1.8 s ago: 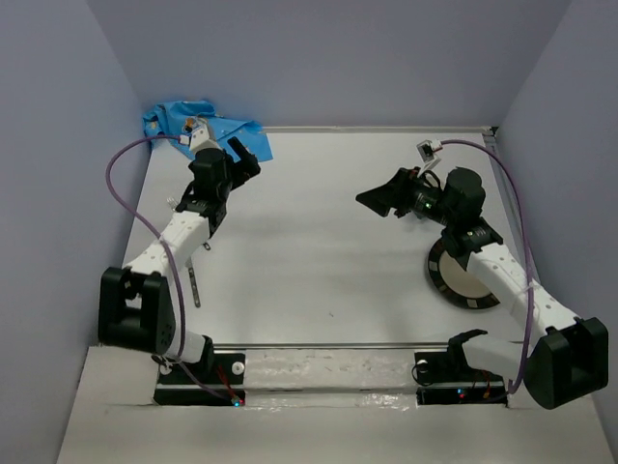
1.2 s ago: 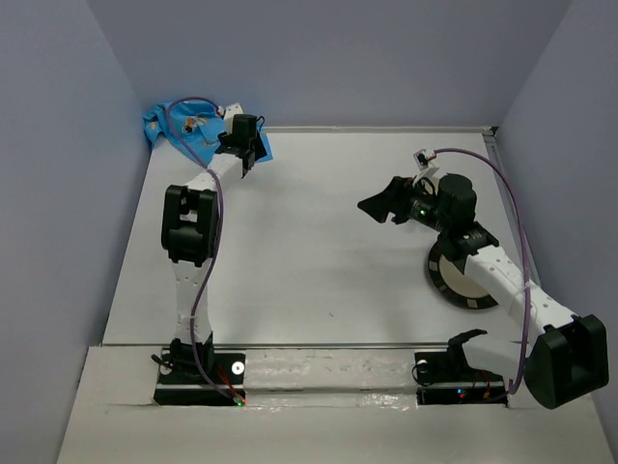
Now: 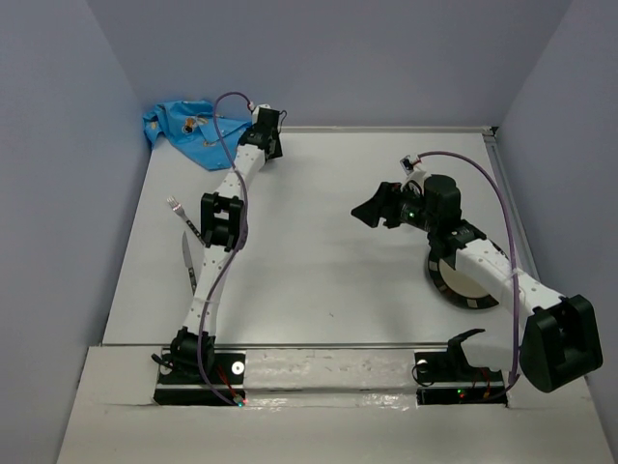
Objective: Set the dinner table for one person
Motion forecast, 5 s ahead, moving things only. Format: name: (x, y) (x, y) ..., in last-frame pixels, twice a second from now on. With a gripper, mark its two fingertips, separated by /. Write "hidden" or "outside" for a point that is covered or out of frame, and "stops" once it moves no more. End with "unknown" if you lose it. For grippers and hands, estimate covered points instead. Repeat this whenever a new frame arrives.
blue patterned cloth placemat: (208, 134) (209, 135) (308, 110) (356, 126) (318, 179) (307, 184) (308, 185) (309, 186) (328, 132) (320, 146) (311, 170)
robot's left gripper: (260, 157)/(272, 155) (272, 155)/(272, 155) (335, 72)/(335, 72) (284, 21)/(284, 21) (287, 95)/(287, 95) (274, 91)/(274, 91) (277, 90)/(277, 90) (277, 89)/(277, 89) (240, 68)/(240, 68) (218, 52)/(218, 52) (229, 125)/(229, 125)
robot's right gripper: (351, 211)/(367, 209) (352, 212)/(368, 209) (355, 211)/(372, 209) (363, 206)/(386, 204) (357, 216)/(375, 216) (350, 208)/(367, 210) (344, 203)/(362, 201) (357, 200)/(357, 200) (388, 100)/(388, 100) (417, 111)/(417, 111) (394, 188)/(394, 188)

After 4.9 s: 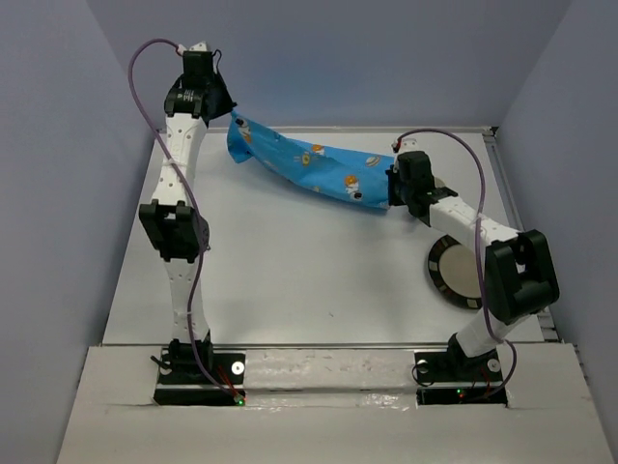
blue patterned cloth placemat: (311, 166) (308, 184) (306, 203) (309, 216) (309, 218) (309, 219) (313, 221) (317, 223) stops
robot's left gripper: (230, 107)/(230, 107) (214, 147)/(216, 146) (231, 215)/(234, 213) (212, 228)/(230, 212) (227, 206)/(249, 196) (215, 177)/(244, 173) (214, 178)/(244, 175) (212, 180)/(242, 176) (210, 180)/(240, 176) (228, 182)/(258, 183) (231, 183)/(260, 184)
robot's right gripper: (395, 191)/(395, 191) (393, 198)/(393, 198) (397, 232)/(397, 232) (393, 246)/(410, 249) (364, 239)/(375, 239) (287, 256)/(287, 256) (300, 265)/(300, 265) (306, 269)/(306, 269) (331, 191)/(340, 188) (428, 173)/(439, 175) (418, 185)/(423, 185)

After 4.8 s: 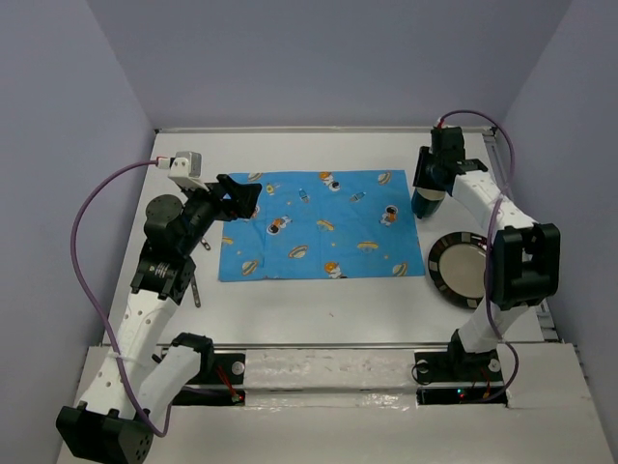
dark teal cup: (428, 197) (430, 195) (412, 179) (402, 174) (395, 171) stops
dark-rimmed plate: (470, 270) (470, 270) (470, 270) (470, 270) (470, 270) (470, 270) (470, 270) (470, 270) (458, 245) (455, 234) (455, 231)
robot's left gripper: (230, 183)/(259, 184) (231, 183)/(260, 185) (232, 183)/(261, 185) (232, 183)/(261, 185) (232, 183)/(261, 185) (233, 183)/(262, 185) (239, 185)/(268, 189) (243, 186)/(271, 193) (241, 186)/(270, 193) (242, 186)/(271, 193) (246, 188)/(275, 196)
robot's right gripper: (419, 182)/(430, 183) (422, 183)/(422, 183) (405, 164)/(405, 164) (392, 166)/(392, 166) (387, 160)/(387, 160) (376, 165)/(388, 162) (423, 173)/(423, 173) (459, 249)/(459, 249) (453, 221)/(453, 221) (458, 182)/(466, 193) (491, 233)/(499, 259)

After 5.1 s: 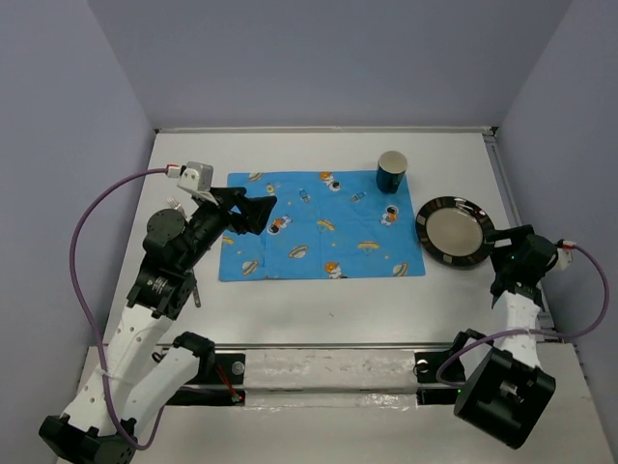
dark-rimmed plate: (455, 231) (455, 231) (453, 227) (468, 172) (345, 167) (312, 201) (298, 218) (298, 222) stops
robot's left gripper: (246, 188)/(274, 196) (246, 188)/(274, 197) (246, 188)/(275, 196) (244, 187)/(273, 194) (221, 182)/(252, 182) (216, 181)/(248, 181) (219, 181)/(250, 182) (217, 181)/(249, 181) (208, 194)/(238, 185) (184, 222)/(203, 209) (187, 233)/(201, 223)
robot's right gripper: (491, 233)/(499, 259) (472, 242)/(472, 261) (462, 249)/(462, 249) (483, 217)/(483, 217) (372, 179)/(372, 179) (330, 215)/(330, 215) (322, 222)/(322, 222) (317, 217)/(327, 224) (323, 206)/(344, 211) (338, 211)/(357, 211) (338, 218)/(355, 217)

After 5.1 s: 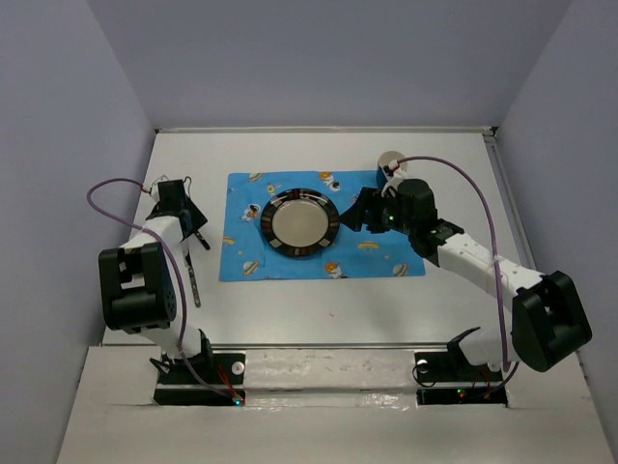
metal fork: (188, 223) (189, 222) (222, 194) (252, 192) (252, 218) (252, 224) stops
robot's left gripper: (187, 231)/(200, 222) (193, 227)/(194, 226) (207, 195)/(210, 194) (252, 200)/(254, 199) (252, 222)/(254, 221) (252, 230)/(255, 230) (251, 227)/(253, 227) (237, 225)/(256, 224) (187, 233)/(206, 223) (185, 271)/(199, 262) (190, 262)/(192, 260)
robot's right gripper: (338, 218)/(356, 218) (338, 217)/(355, 217) (342, 217)/(361, 218) (354, 210)/(374, 211) stops

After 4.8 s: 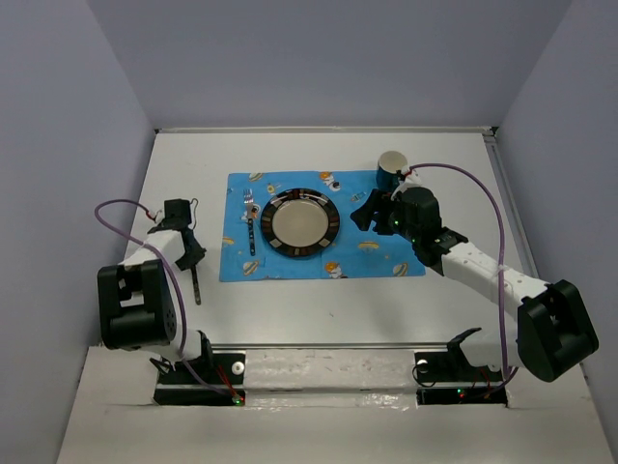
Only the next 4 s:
table knife: (192, 267) (187, 253) (234, 223) (312, 197) (347, 208) (355, 215) stops
robot's left gripper: (189, 265)/(195, 262) (187, 259)/(190, 258) (215, 194)/(218, 193) (333, 187)/(336, 187) (354, 199)/(357, 198) (355, 208)/(358, 208) (354, 215)/(356, 215) (350, 212)/(366, 209) (316, 159)/(348, 153)
robot's right gripper: (352, 214)/(372, 215) (352, 213)/(372, 215) (358, 213)/(379, 215) (382, 204)/(403, 209) (383, 204)/(404, 210) (382, 205)/(403, 211) (381, 205)/(402, 210) (381, 204)/(401, 210) (396, 202)/(411, 206)

